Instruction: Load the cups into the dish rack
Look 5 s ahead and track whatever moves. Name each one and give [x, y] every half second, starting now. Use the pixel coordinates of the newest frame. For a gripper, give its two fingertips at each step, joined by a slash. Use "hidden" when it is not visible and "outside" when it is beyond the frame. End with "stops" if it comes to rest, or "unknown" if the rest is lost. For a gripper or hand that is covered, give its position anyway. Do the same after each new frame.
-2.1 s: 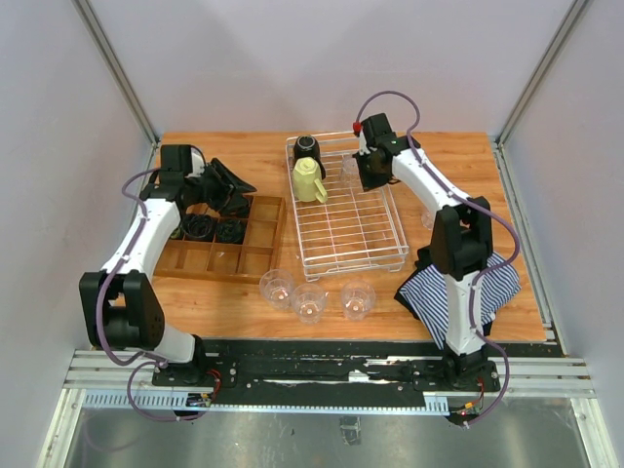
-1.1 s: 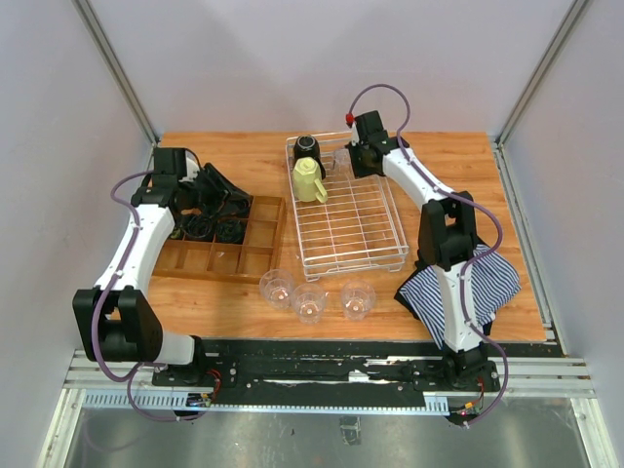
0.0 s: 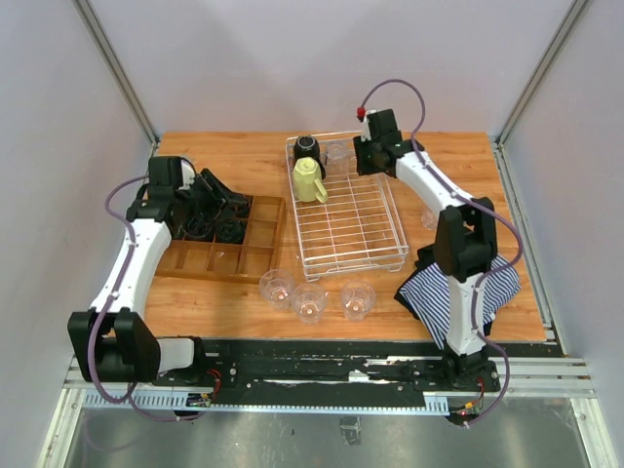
clear plastic cup: [437, 212] [437, 212] [437, 212] [437, 212] [438, 218] [429, 185] [362, 180] [338, 177] [325, 181] [321, 182] [318, 184]
robot's left gripper: [235, 212]/[245, 200] [244, 212]/[256, 193] [251, 213]/[259, 194] [248, 207]/[259, 189] [246, 206]/[257, 188] [270, 201]/[281, 184] [297, 198]/[302, 173] [310, 198]/[314, 170] [315, 191]/[317, 162] [316, 185]/[317, 164] [311, 186]/[318, 167]
robot's right gripper: [359, 170]/[368, 168] [415, 150]/[436, 149] [430, 183]/[449, 183] [421, 208]/[437, 209] [426, 213]/[428, 213] [428, 164]/[429, 164] [366, 174]/[367, 174] [345, 168]/[345, 168] [331, 172]/[331, 172] [327, 172]/[327, 173] [332, 175]/[336, 183]

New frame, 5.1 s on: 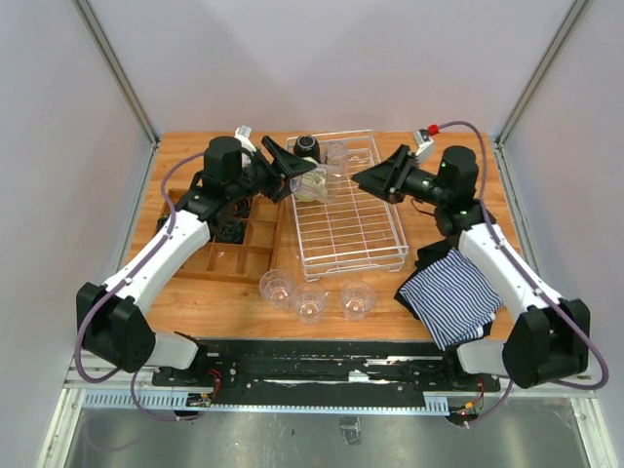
clear plastic cup: [317, 184] [313, 197] [313, 211] [314, 216] [314, 213] [313, 209] stops
robot's left gripper: [304, 183]/[315, 166] [304, 188]/[328, 180] [296, 200]/[322, 196] [301, 206]/[325, 204] [302, 201]/[326, 200] [301, 203]/[326, 202] [298, 205]/[328, 203] [288, 188]/[319, 183] [269, 200]/[301, 191] [271, 211]/[302, 202] [267, 210]/[297, 201]
robot's right gripper: [353, 177]/[358, 185] [376, 192]/[389, 195] [378, 196]/[391, 199] [384, 197]/[397, 200] [383, 199]/[396, 202] [382, 199]/[395, 203] [382, 202]/[394, 205] [372, 216]/[384, 218] [358, 275]/[373, 270] [348, 309]/[364, 301] [343, 308]/[359, 299]

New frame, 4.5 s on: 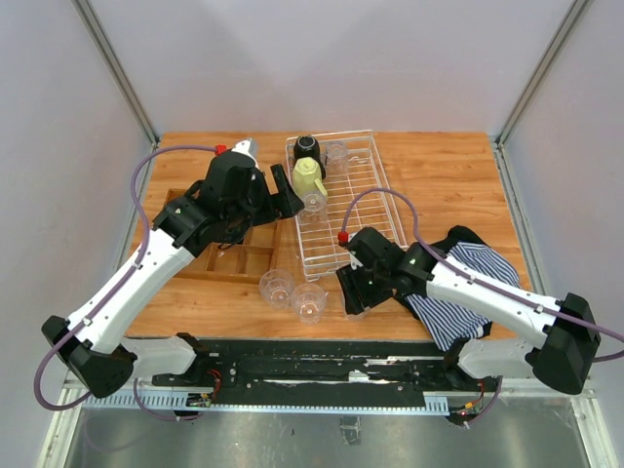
clear plastic cup: [358, 299] [358, 299] [362, 301] [362, 276] [352, 232] [336, 212] [325, 201] [323, 202] [321, 208] [316, 218] [316, 233]
robot's left gripper: [271, 211]/[302, 202] [266, 210]/[296, 201] [259, 210]/[290, 200] [277, 223]/[304, 211] [311, 235]/[322, 210] [316, 224]/[317, 192] [317, 218]/[315, 187] [317, 210]/[314, 186] [302, 207]/[314, 189] [306, 216]/[328, 210] [300, 224]/[324, 221]
robot's right gripper: [348, 309]/[364, 301] [342, 308]/[359, 299] [345, 305]/[348, 303] [355, 287]/[357, 286] [355, 228]/[356, 228] [337, 212]/[338, 211] [327, 205]/[328, 205] [325, 202]/[326, 202] [356, 206]/[378, 200] [371, 218]/[397, 211] [375, 221]/[401, 213]

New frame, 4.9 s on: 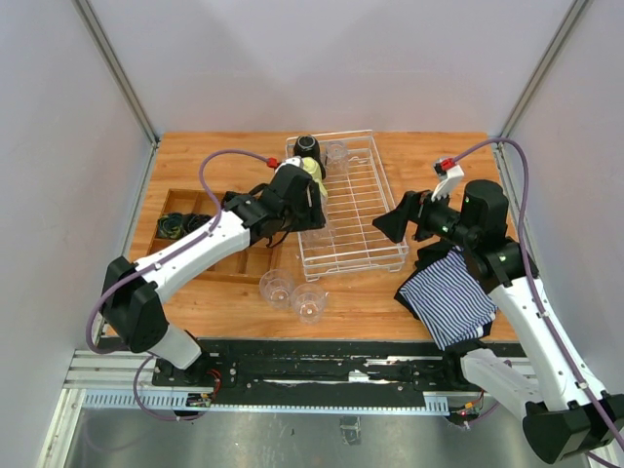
robot's left gripper: [299, 222]/[323, 219] [302, 228]/[326, 228] [306, 234]/[331, 235] [304, 234]/[329, 237] [305, 235]/[330, 238] [303, 238]/[330, 240] [303, 230]/[334, 233] [288, 231]/[312, 232] [271, 276]/[286, 278] [258, 285]/[273, 285] [252, 287]/[267, 287]
robot's right gripper: [375, 220]/[401, 213] [377, 224]/[403, 216] [379, 225]/[405, 219] [380, 226]/[406, 219] [380, 228]/[406, 221] [379, 228]/[405, 221] [379, 228]/[405, 222] [379, 232]/[405, 226] stops

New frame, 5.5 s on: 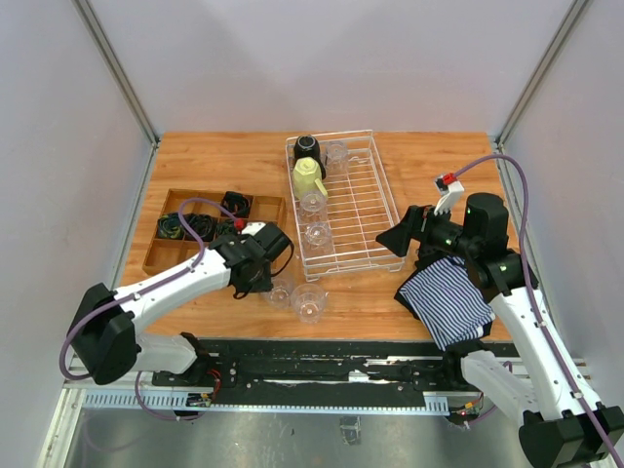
clear plastic cup: [278, 289] [278, 289] [276, 257] [301, 228] [324, 204] [332, 190] [332, 190] [333, 187] [335, 173] [345, 164] [359, 163]
robot's left gripper: [254, 288]/[263, 287] [262, 286]/[262, 286] [253, 260]/[254, 260] [291, 222]/[291, 222] [308, 204]/[308, 204] [314, 196]/[314, 196] [315, 197]/[315, 197] [315, 198]/[316, 197] [285, 195]/[299, 181] [254, 206]/[272, 192] [246, 202]/[264, 188]
robot's right gripper: [378, 236]/[403, 231] [378, 237]/[403, 231] [377, 237]/[402, 232] [364, 213]/[378, 217] [363, 186]/[360, 202] [358, 182]/[351, 199] [350, 183]/[341, 200] [345, 184]/[338, 196] [344, 172]/[342, 182] [348, 156]/[361, 162] [353, 155]/[373, 154]

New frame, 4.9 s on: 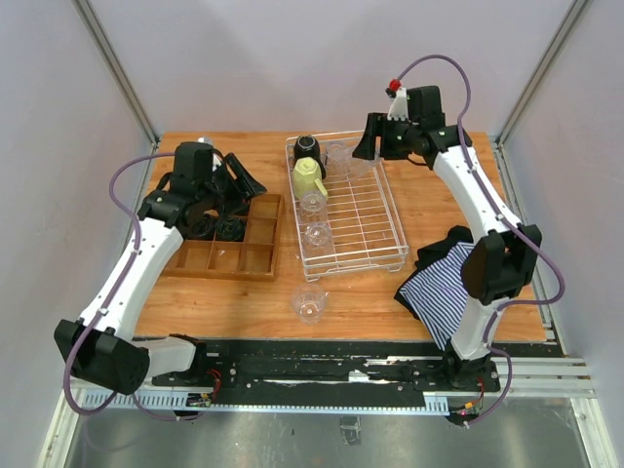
clear plastic cup: [360, 162] [354, 172] [350, 179] [344, 187] [342, 189] stops
robot's left gripper: [247, 202]/[264, 188] [243, 199]/[260, 185] [239, 199]/[256, 185] [236, 201]/[253, 187] [234, 203]/[251, 190] [233, 203]/[251, 190] [233, 203]/[251, 190] [252, 241]/[270, 234] [277, 291]/[294, 291] [281, 296]/[296, 295] [286, 300]/[296, 300]
robot's right gripper: [355, 155]/[375, 155] [345, 170]/[366, 164] [341, 177]/[361, 169] [333, 187]/[353, 176] [336, 184]/[355, 172] [332, 184]/[352, 172] [326, 184]/[353, 168] [345, 161]/[376, 146] [371, 182]/[406, 170] [384, 197]/[421, 186] [389, 200]/[426, 190]

